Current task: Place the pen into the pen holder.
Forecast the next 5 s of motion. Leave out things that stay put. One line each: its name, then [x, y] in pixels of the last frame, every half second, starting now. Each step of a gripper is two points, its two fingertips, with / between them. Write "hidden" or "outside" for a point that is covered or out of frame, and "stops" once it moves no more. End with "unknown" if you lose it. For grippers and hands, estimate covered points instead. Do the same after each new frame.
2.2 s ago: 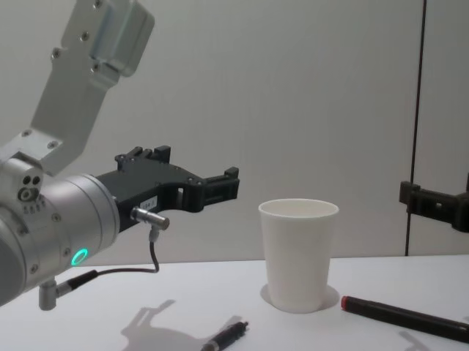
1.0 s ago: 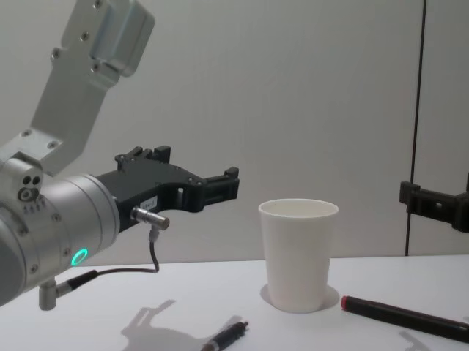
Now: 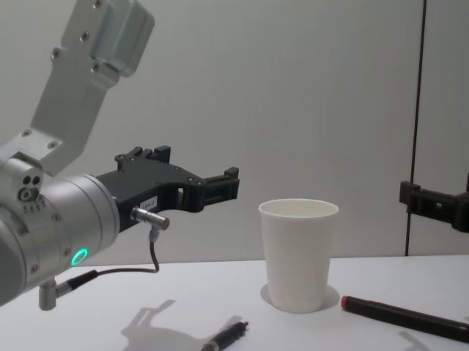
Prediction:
black marker with red ends: [413, 320] [413, 320] [413, 320] [413, 320] [413, 320] [413, 320] [413, 320] [413, 320] [415, 321] [418, 322] [418, 304]
right gripper: [405, 191]/[468, 181] [410, 193]/[468, 182] [433, 211]/[468, 198] [436, 247]/[468, 229] [418, 286]/[468, 262] [405, 320]/[457, 289] [393, 325]/[445, 296] [391, 324]/[434, 300] [396, 323]/[426, 305] [406, 320]/[418, 310] [407, 302]/[420, 292]

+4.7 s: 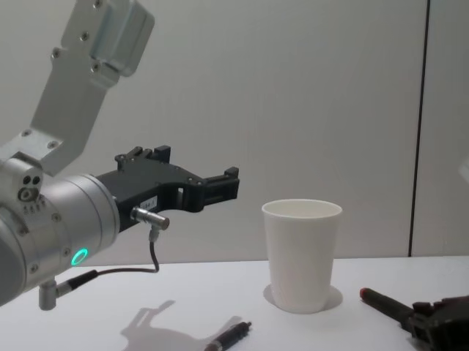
black marker with red ends: [418, 322] [418, 292] [420, 234] [409, 151] [381, 88] [348, 79] [319, 103] [296, 129] [288, 147] [288, 208] [290, 229]
white paper cup: [298, 254] [298, 254] [298, 254] [298, 254] [298, 254] [298, 254] [298, 254] [298, 254] [298, 254] [290, 251] [288, 251]
right gripper: [405, 320]/[418, 309] [408, 290]/[421, 281] [409, 230]/[424, 221] [396, 144]/[413, 136] [368, 82]/[387, 73] [336, 74]/[355, 65] [308, 99]/[325, 90] [286, 125]/[302, 116] [276, 143]/[292, 134] [266, 152]/[293, 139] [259, 156]/[304, 136]

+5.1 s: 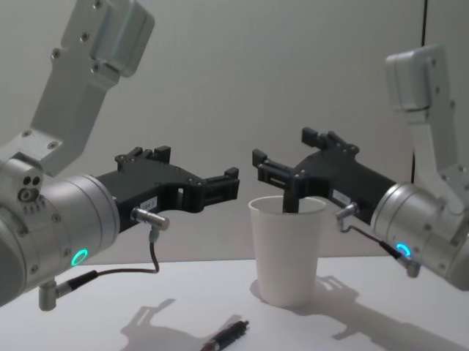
black marker with red ends: [291, 230] [299, 235] stops
left gripper: [165, 153]/[233, 175] [165, 153]/[233, 175] [165, 153]/[233, 175] [165, 153]/[233, 175] [165, 153]/[233, 175] [165, 153]/[233, 175] [165, 153]/[233, 175] [163, 155]/[230, 177] [158, 181]/[224, 207] [153, 213]/[217, 243] [151, 250]/[214, 279]
right gripper: [257, 157]/[307, 135] [312, 124]/[368, 109] [369, 122]/[429, 112] [402, 151]/[467, 143] [403, 164]/[468, 155] [404, 177]/[468, 168] [405, 191]/[468, 181] stops

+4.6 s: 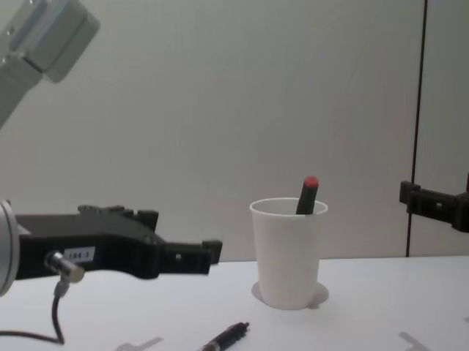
left gripper: [152, 219]/[215, 251] [151, 258]/[213, 287] [151, 296]/[211, 322] [151, 328]/[210, 350] [153, 335]/[214, 350] [155, 341]/[218, 350] [156, 344]/[219, 350] [162, 347]/[216, 350] [166, 349]/[209, 350] [172, 349]/[200, 350] [179, 345]/[199, 348]

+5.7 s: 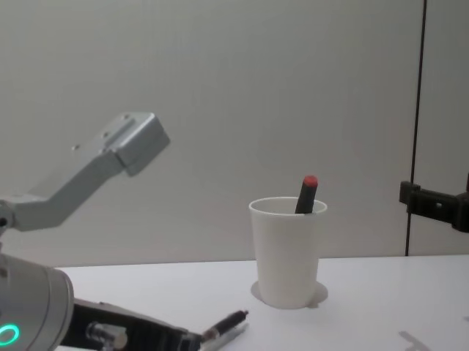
black and silver ballpoint pen: [199, 343] [168, 278] [121, 192] [122, 130] [175, 106] [229, 112] [275, 117] [285, 121] [289, 122] stops
left gripper: [190, 339]/[197, 344] [168, 271]/[174, 274] [119, 186]/[125, 188] [116, 126]/[122, 127] [168, 102]/[174, 102] [221, 109]/[227, 108] [267, 115]/[272, 113] [277, 118]/[282, 116] [280, 119]/[285, 117] stops
right gripper: [405, 191]/[468, 181] [405, 191]/[468, 181] [405, 191]/[468, 181] [405, 191]/[468, 181] [405, 191]/[468, 181] [405, 191]/[468, 181] [403, 190]/[468, 180] [398, 173]/[462, 171] [399, 134]/[452, 151] [401, 84]/[437, 129] [375, 48]/[395, 118]

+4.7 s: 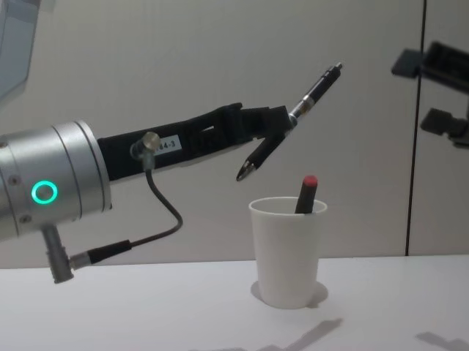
black and silver ballpoint pen: [289, 122] [289, 122] [289, 122] [289, 122] [289, 122] [289, 122] [289, 122] [289, 122] [291, 127] [294, 135] [297, 144]
right gripper: [399, 64]/[427, 121] [359, 37]/[373, 117] [329, 42]/[347, 124] [300, 39]/[324, 118] [287, 48]/[317, 123] [289, 58]/[322, 129] [286, 59]/[321, 128] [291, 71]/[319, 122] [295, 80]/[317, 117] [299, 86]/[315, 113] [303, 92]/[312, 109]

